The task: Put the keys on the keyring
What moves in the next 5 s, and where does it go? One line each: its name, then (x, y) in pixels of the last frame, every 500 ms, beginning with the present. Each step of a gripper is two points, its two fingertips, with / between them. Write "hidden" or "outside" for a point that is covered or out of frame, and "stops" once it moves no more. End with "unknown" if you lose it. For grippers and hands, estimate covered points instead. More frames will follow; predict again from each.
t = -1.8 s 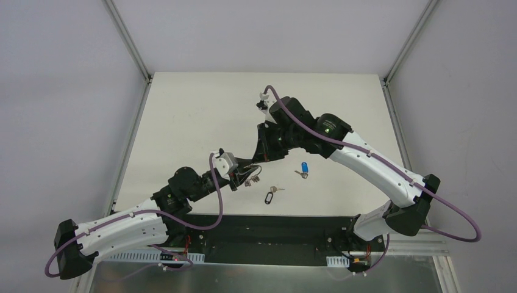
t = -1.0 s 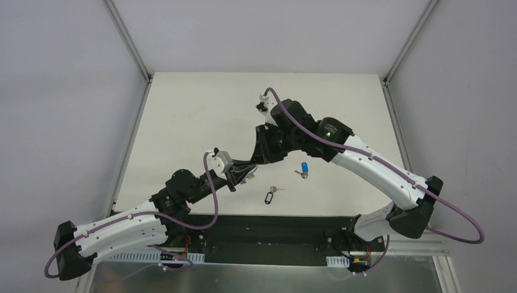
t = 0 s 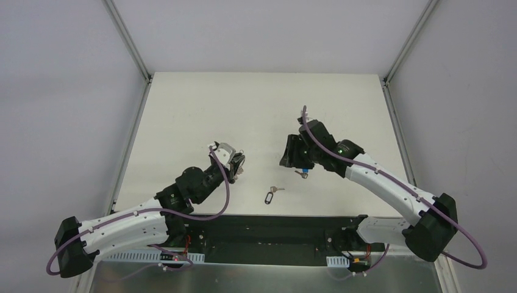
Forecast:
large metal keyring with keys: (239, 165) (239, 164) (238, 163) (238, 162) (239, 162) (239, 163) (240, 163) (245, 173) (247, 177) (248, 175) (248, 171)
key with black tag: (272, 193) (272, 193) (272, 193) (272, 193) (272, 193) (272, 193) (270, 185) (265, 181) (258, 177) (254, 174) (252, 173)
robot's left gripper: (242, 154)/(243, 154) (240, 152)/(241, 153) (240, 152)/(242, 153) (240, 152)/(242, 153) (240, 152)/(242, 153) (241, 152)/(242, 153) (241, 152)/(242, 153) (249, 160)/(249, 161) (255, 170)/(255, 171) (254, 166)/(255, 167) (252, 159)/(253, 160)
robot's right gripper: (281, 162)/(292, 163) (274, 183)/(285, 183) (267, 192)/(276, 195) (270, 192)/(275, 194) (271, 188)/(273, 189) (273, 189)/(273, 189) (271, 178)/(271, 178) (267, 174)/(267, 174) (260, 169)/(260, 169) (256, 169)/(256, 169) (255, 166)/(255, 166)

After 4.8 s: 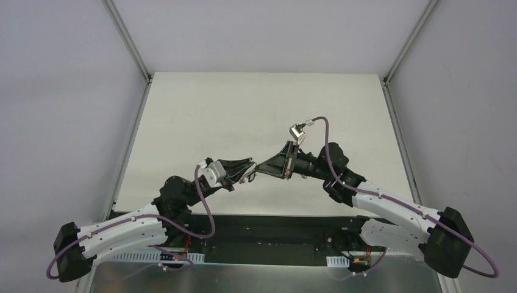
key with black tag: (253, 174) (251, 171) (249, 168) (246, 165) (246, 165) (246, 166) (247, 165) (249, 164) (249, 163) (248, 162) (245, 159)
robot's right gripper: (255, 167)/(255, 167) (255, 161)/(255, 161) (252, 159)/(252, 159) (249, 160)/(249, 160) (248, 161)/(248, 161) (248, 161)/(248, 161) (248, 161)/(248, 161) (249, 158)/(249, 158) (247, 156)/(247, 156) (245, 154)/(245, 154) (243, 151)/(243, 151)

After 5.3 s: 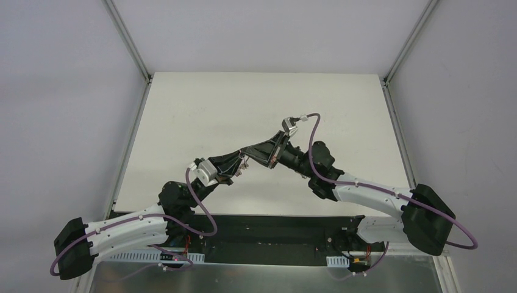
large metal keyring with keys: (242, 165) (247, 167) (247, 171) (250, 174) (252, 176) (255, 176) (257, 176) (256, 178) (255, 181) (256, 183) (261, 172)
key with black tag: (243, 157) (248, 165) (249, 170) (255, 173) (256, 174) (257, 176) (258, 176) (258, 178) (256, 183) (255, 190) (264, 184)
robot's left gripper: (246, 150)/(247, 152) (250, 156)/(251, 157) (250, 157)/(251, 158) (252, 160)/(254, 163) (252, 160)/(256, 167) (253, 158)/(257, 165) (256, 160)/(259, 166) (257, 163)/(260, 168) (257, 166)/(260, 171) (257, 159)/(260, 166) (247, 148)/(253, 152)
robot's right gripper: (242, 148)/(242, 148) (243, 138)/(243, 138) (253, 146)/(253, 146) (258, 152)/(259, 153) (261, 160)/(265, 161) (269, 165)/(274, 164) (265, 176)/(271, 171) (262, 184)/(266, 175) (258, 180)/(258, 180) (257, 189)/(257, 189) (268, 177)/(268, 176)

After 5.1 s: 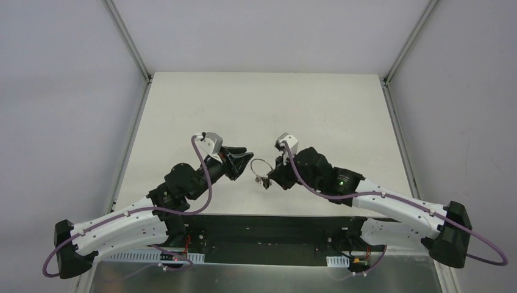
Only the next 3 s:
large metal keyring with keys: (262, 171) (273, 158) hidden hidden hidden (273, 146) (273, 146)
key with black tag: (266, 183) (275, 171) hidden hidden hidden (274, 151) (274, 151)
robot's left gripper: (246, 148)/(252, 152) (237, 149)/(243, 153) (234, 151)/(241, 155) (229, 151)/(236, 154) (223, 151)/(244, 161) (214, 145)/(239, 153) (214, 144)/(241, 151)
robot's right gripper: (270, 174)/(270, 174) (277, 168)/(277, 168) (292, 146)/(292, 146) (268, 151)/(277, 147) (267, 145)/(291, 138) (283, 140)/(309, 136) (292, 136)/(320, 134)

